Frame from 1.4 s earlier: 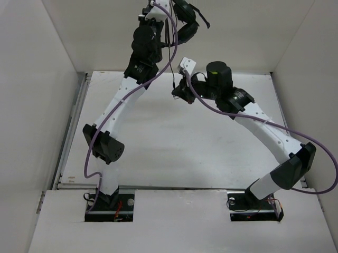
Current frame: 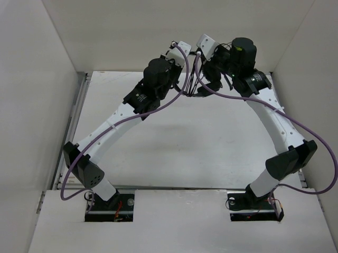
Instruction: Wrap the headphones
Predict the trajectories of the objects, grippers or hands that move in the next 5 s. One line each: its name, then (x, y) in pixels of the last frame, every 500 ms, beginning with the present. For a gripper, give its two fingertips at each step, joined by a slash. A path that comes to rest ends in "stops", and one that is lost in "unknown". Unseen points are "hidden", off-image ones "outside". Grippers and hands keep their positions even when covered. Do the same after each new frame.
black headphones with cable: (199, 74) (201, 78) (204, 84) (205, 91) (203, 93) (184, 92) (182, 99) stops
robot's left gripper: (176, 61)/(178, 62) (180, 65)/(182, 66) (182, 67)/(184, 68) (190, 74)/(192, 75) (186, 73)/(187, 75) (166, 82)/(168, 82) (165, 95)/(167, 95) (165, 93)/(168, 94) (161, 96)/(168, 98) (129, 61)/(152, 66) (79, 101)/(101, 100)
robot's right gripper: (209, 49)/(209, 49) (208, 49)/(208, 49) (207, 52)/(207, 52) (220, 50)/(223, 45) (220, 58)/(224, 53) (219, 83)/(223, 81) (220, 81)/(224, 79) (222, 82)/(227, 80) (225, 85)/(231, 83) (239, 95)/(256, 91) (265, 110)/(283, 114)

